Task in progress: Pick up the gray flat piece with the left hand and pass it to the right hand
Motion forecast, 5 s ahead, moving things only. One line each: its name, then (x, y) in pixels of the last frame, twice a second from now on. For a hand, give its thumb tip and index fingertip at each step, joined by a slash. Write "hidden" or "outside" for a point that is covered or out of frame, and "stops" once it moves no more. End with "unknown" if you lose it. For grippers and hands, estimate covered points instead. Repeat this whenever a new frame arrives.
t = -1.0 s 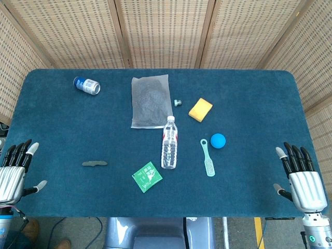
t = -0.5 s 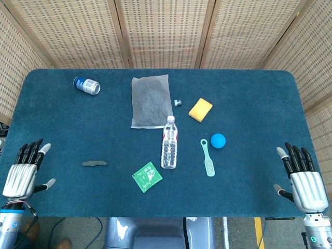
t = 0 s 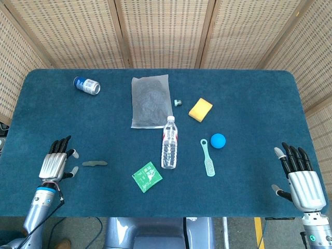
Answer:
gray flat putty strip: (95, 163) (95, 163) (95, 163) (96, 163) (97, 162) (98, 161) (111, 154) (139, 150) (175, 152) (184, 152) (188, 153)
left robot hand: (77, 168)/(78, 157) (86, 168)/(86, 160) (88, 166)/(88, 160) (90, 165)/(90, 160) (91, 164)/(91, 159) (92, 163)/(93, 158) (105, 157)/(107, 151) (134, 153)/(137, 147) (170, 155)/(173, 150) (179, 156)/(182, 150) (183, 156)/(185, 151)
right robot hand: (273, 186)/(275, 148) (272, 185)/(275, 148) (273, 185)/(276, 148) (273, 185)/(276, 148) (273, 185)/(276, 148) (273, 185)/(276, 148) (264, 182)/(266, 145) (248, 174)/(245, 138) (218, 165)/(211, 136) (205, 162)/(198, 141) (196, 158)/(192, 145)

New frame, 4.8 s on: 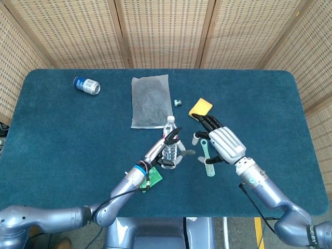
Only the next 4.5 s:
gray flat putty strip: (187, 153) (190, 153) (191, 153) (191, 154) (191, 155) (191, 155) (192, 155) (192, 154) (188, 149) (158, 135)
left robot hand: (182, 156)/(185, 150) (184, 157)/(186, 151) (185, 157)/(188, 152) (186, 158)/(188, 153) (186, 158)/(188, 153) (186, 158)/(187, 153) (186, 159)/(188, 153) (186, 158)/(188, 153) (179, 155)/(181, 149) (149, 140)/(151, 135)
right robot hand: (199, 158)/(194, 144) (193, 157)/(190, 147) (191, 156)/(189, 149) (192, 156)/(190, 150) (191, 157)/(189, 152) (191, 156)/(189, 152) (191, 156)/(190, 152) (193, 154)/(193, 151) (199, 147)/(196, 143) (212, 134)/(208, 131)

